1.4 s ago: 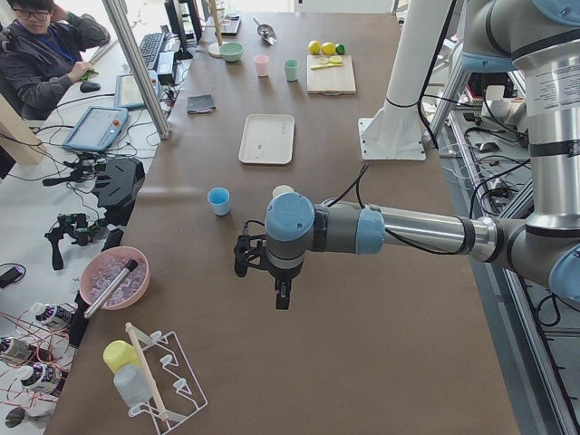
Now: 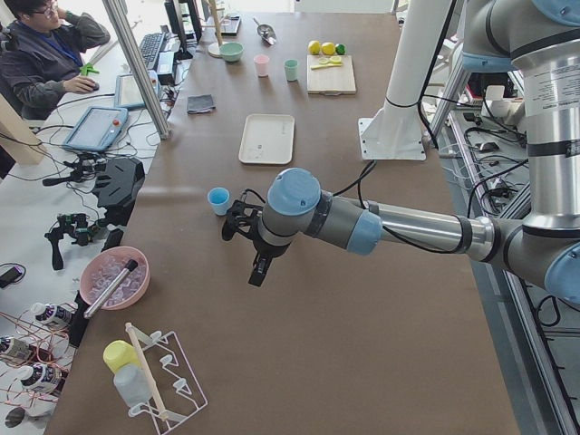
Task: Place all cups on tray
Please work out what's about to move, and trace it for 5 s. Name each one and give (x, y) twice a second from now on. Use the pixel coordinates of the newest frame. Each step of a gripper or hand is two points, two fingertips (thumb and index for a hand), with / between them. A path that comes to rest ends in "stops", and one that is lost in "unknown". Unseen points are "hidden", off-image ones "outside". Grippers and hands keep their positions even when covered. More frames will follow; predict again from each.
cream cup: hidden hidden hidden hidden hidden (284, 198) (284, 197) (284, 195) (283, 183) (282, 156) (280, 142)
hand on the right: (54, 15)/(50, 9) (54, 15)/(50, 8) (54, 14)/(49, 8) (53, 14)/(49, 7) (53, 14)/(48, 8) (52, 14)/(47, 8) (76, 20)/(75, 15) (121, 30)/(127, 28) (149, 36)/(159, 35) (149, 37)/(159, 35) (129, 30)/(136, 28)
robot's left gripper: (252, 278)/(264, 247) (236, 262)/(253, 233) (236, 255)/(254, 226) (232, 225)/(245, 196) (255, 204)/(261, 180) (271, 211)/(276, 190) (276, 216)/(281, 198) (282, 211)/(284, 203) (278, 190)/(278, 189) (276, 151)/(276, 150) (279, 144)/(279, 144)
robot's right gripper: (297, 3)/outside outside outside outside (272, 9)/(274, 1) (271, 14)/(272, 6) stops

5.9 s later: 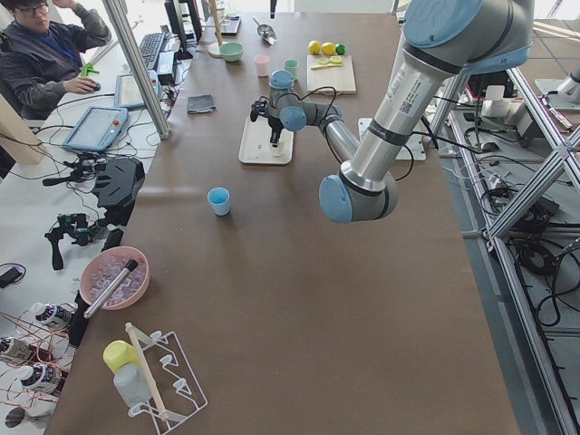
robot's left gripper: (274, 147)/(275, 146) (258, 148)/(263, 134) (238, 168)/(249, 151) (235, 177)/(247, 160) (234, 176)/(247, 159) (234, 176)/(247, 158) (235, 176)/(247, 159) (235, 176)/(247, 159) (235, 176)/(247, 158) (236, 175)/(247, 157) (235, 180)/(246, 162)
robot's right gripper: (272, 20)/(273, 11) (268, 22)/(269, 13) (263, 38)/(264, 29) (259, 54)/(260, 46) (260, 62)/(262, 55) (261, 63)/(261, 63) (253, 68)/(253, 68) (252, 93)/(252, 93) (255, 109)/(257, 107) (247, 99)/(256, 91) (259, 56)/(266, 48)

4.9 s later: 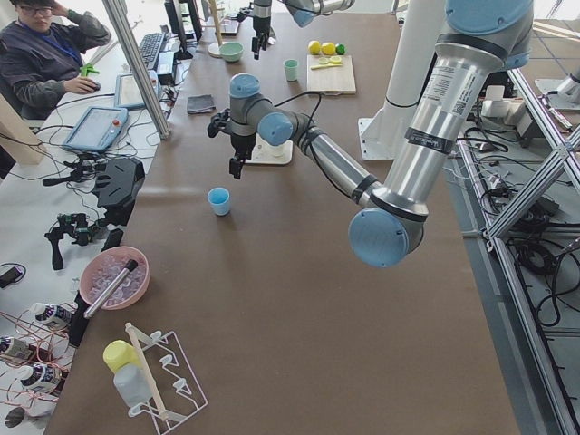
blue cup: (219, 201) (219, 201) (219, 201) (219, 201) (219, 201) (225, 177) (234, 160) (247, 150) (255, 143) stops
hand on the right: (52, 12)/(45, 5) (51, 13)/(45, 6) (50, 15)/(44, 8) (49, 16)/(44, 10) (54, 26)/(49, 20) (73, 49)/(67, 53) (83, 60)/(76, 68) stops
robot's left gripper: (237, 177)/(248, 160) (221, 189)/(231, 171) (204, 208)/(214, 190) (207, 213)/(217, 196) (213, 213)/(218, 204) (214, 185)/(214, 185) (240, 154)/(240, 154) (251, 146)/(251, 146) (249, 149)/(251, 142) (232, 151)/(240, 134) (226, 163)/(238, 146)
robot's right gripper: (254, 63)/(262, 54) (271, 37)/(276, 29) (277, 27)/(281, 19) (277, 27)/(280, 19) (277, 27)/(280, 19) (278, 25)/(280, 17) (284, 20)/(285, 11) (287, 19)/(287, 10) (286, 19)/(287, 11) (287, 26)/(289, 17) (289, 48)/(290, 39)

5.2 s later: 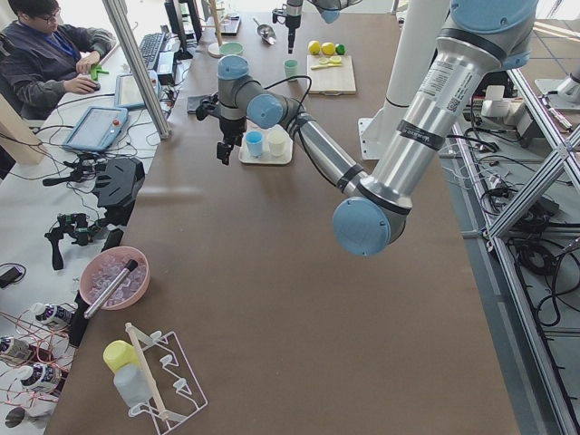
green cup: (291, 70) (291, 70) (286, 76) (281, 83) (277, 88) hidden hidden hidden (273, 119) stops
hand on the left: (90, 80)/(99, 84) (90, 80)/(99, 84) (90, 80)/(99, 84) (90, 80)/(99, 84) (90, 80)/(99, 84) (90, 80)/(99, 84) (90, 80)/(99, 84) (89, 80)/(98, 84) (89, 80)/(96, 84) (86, 70)/(93, 74) (82, 58)/(88, 61)
hand on the right: (83, 61)/(77, 69) (81, 57)/(77, 66) (71, 40)/(67, 43) (61, 22)/(55, 18) (55, 11)/(49, 4) (56, 8)/(51, 2) (54, 10)/(49, 3) (53, 12)/(48, 4) (53, 13)/(47, 5) (66, 32)/(63, 31) (83, 55)/(81, 61)
robot's left gripper: (226, 164)/(238, 147) (227, 164)/(239, 148) (227, 165)/(239, 148) (227, 165)/(239, 148) (227, 167)/(239, 150) (228, 167)/(240, 150) (230, 167)/(242, 150) (225, 179)/(237, 161) (213, 221)/(227, 198) (234, 269)/(249, 241) (257, 299)/(269, 269)
robot's right gripper: (289, 55)/(290, 46) (291, 65)/(291, 56) (291, 66)/(291, 64) (281, 74)/(282, 73) (280, 92)/(280, 91) (274, 108)/(274, 108) (270, 108)/(274, 102) (259, 74)/(266, 64) (262, 24)/(263, 15) outside outside

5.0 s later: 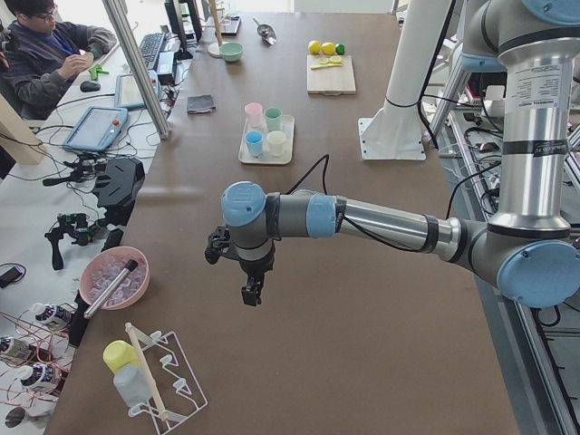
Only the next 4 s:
hand on the left: (82, 57)/(88, 60) (80, 49)/(85, 51) stops

